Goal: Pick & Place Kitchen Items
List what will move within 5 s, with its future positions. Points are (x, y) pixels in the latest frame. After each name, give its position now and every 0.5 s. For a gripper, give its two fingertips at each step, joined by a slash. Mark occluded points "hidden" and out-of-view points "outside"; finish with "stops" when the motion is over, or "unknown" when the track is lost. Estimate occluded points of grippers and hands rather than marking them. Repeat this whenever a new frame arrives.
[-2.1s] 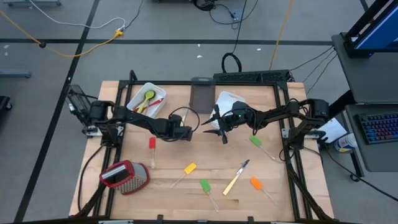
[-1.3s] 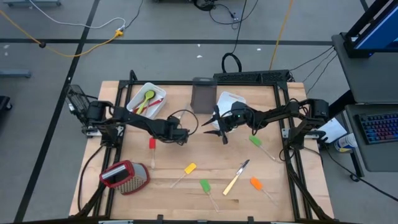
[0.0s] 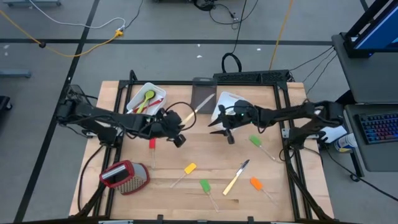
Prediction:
cream-handled knife: (198, 109) (215, 98) (218, 102) (222, 106) (225, 110) (225, 111) (226, 111) (226, 112) (227, 113) (228, 115) (229, 116)
robot's left gripper: (183, 123)/(184, 125) (195, 109)/(196, 111) (209, 108)/(210, 110) (207, 112)/(207, 115) (209, 113)/(209, 116) (207, 113)/(207, 116) (208, 113)/(209, 116) (208, 113)/(209, 115) (213, 113)/(214, 115) (216, 114)/(217, 118) (217, 113)/(218, 118)
robot's right gripper: (209, 132)/(208, 126) (224, 136)/(223, 130) (236, 137)/(235, 131) (239, 131)/(239, 125) (242, 116)/(244, 111) (239, 111)/(242, 108) (235, 103)/(235, 103) (233, 104)/(233, 104) (232, 105)/(232, 105) stops

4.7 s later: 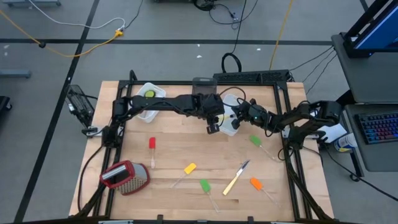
cream-handled knife: (236, 177) (236, 177) (236, 177) (236, 177) (236, 177) (236, 177) (236, 177) (236, 173) (236, 169) (233, 152) (230, 135)
robot's left gripper: (217, 113)/(218, 118) (217, 113)/(218, 118) (212, 114)/(213, 119) (211, 113)/(212, 119) (204, 113)/(205, 118) (197, 115)/(198, 120) stops
robot's right gripper: (231, 108)/(231, 108) (230, 107)/(230, 107) (227, 109)/(229, 105) (223, 138)/(222, 131) (228, 167)/(224, 160) (226, 190)/(221, 183) (229, 193)/(224, 186) (228, 187)/(226, 185) (223, 182)/(221, 179) (220, 158)/(218, 155) (217, 139)/(216, 136)

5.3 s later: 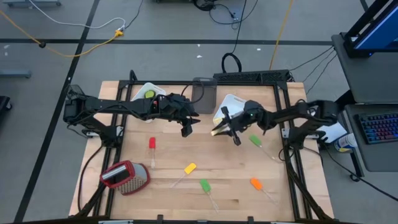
robot's left gripper: (199, 115)/(200, 120) (199, 115)/(200, 120) (198, 115)/(199, 120) (198, 115)/(199, 120) (195, 118)/(197, 123) (190, 129)/(192, 133) (164, 137)/(169, 139) (156, 139)/(160, 141) (150, 141)/(155, 141) stops
robot's right gripper: (213, 134)/(212, 131) (213, 130)/(212, 127) (214, 125)/(213, 122) (214, 124)/(213, 120) (216, 125)/(215, 120) (217, 141)/(214, 134) (218, 145)/(214, 138) (218, 145)/(214, 138) stops

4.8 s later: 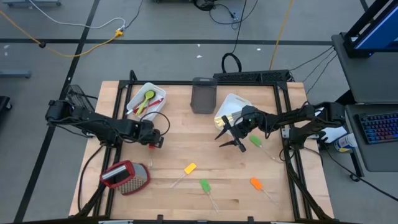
red spatula with clear handle: (152, 153) (151, 153) (152, 153) (148, 151) (152, 144) (174, 125) (190, 104) (202, 87) (203, 86) (203, 94) (203, 98)
robot's left gripper: (151, 140)/(155, 141) (147, 143)/(155, 145) (148, 140)/(155, 142) (149, 142)/(152, 142) (161, 137)/(162, 137) (186, 117)/(186, 118) (198, 96)/(198, 96) (213, 73)/(213, 73) (211, 80)/(212, 80) (205, 83)/(207, 84) (205, 82)/(209, 85)
robot's right gripper: (218, 145)/(215, 139) (220, 147)/(216, 141) (220, 147)/(216, 141) (221, 148)/(217, 142) (221, 148)/(217, 142) (221, 148)/(217, 142) (222, 150)/(219, 144) (223, 148)/(221, 142) (225, 151)/(223, 145) stops

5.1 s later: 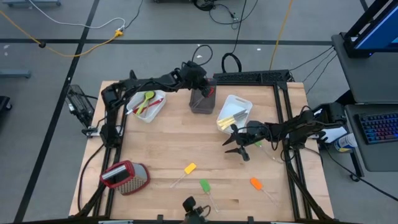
yellow spatula with clear handle: (183, 175) (183, 175) (183, 175) (183, 175) (184, 175) (184, 175) (185, 174) hidden hidden hidden (199, 82)
robot's left gripper: (207, 81)/(210, 84) (211, 102)/(213, 107) (205, 134)/(207, 139) (193, 153)/(198, 162) (191, 160)/(196, 169) (188, 163)/(193, 171) (186, 165)/(188, 168) (190, 155)/(191, 155) (200, 120)/(200, 121) (210, 85)/(210, 86) (205, 70)/(206, 71)

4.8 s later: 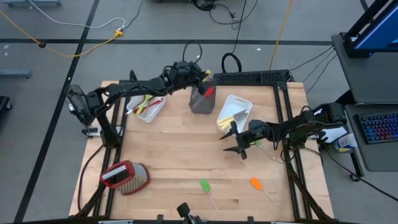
dark gray plastic bin: (203, 96) (203, 96) (203, 96) (203, 96) (201, 98) (197, 101) (195, 103) stops
red spatula with clear handle: (203, 98) (203, 98) (203, 98) (203, 98) (201, 99) (198, 102) (196, 103) stops
yellow spatula with clear handle: (200, 84) (199, 81) (201, 89) (200, 93) (199, 96) (197, 100) (196, 102) stops
robot's left gripper: (207, 74)/(207, 74) (206, 70)/(206, 71) (208, 80)/(209, 80) (206, 85)/(207, 85) (205, 87)/(206, 88) (201, 93)/(202, 94) (201, 93)/(202, 94) stops

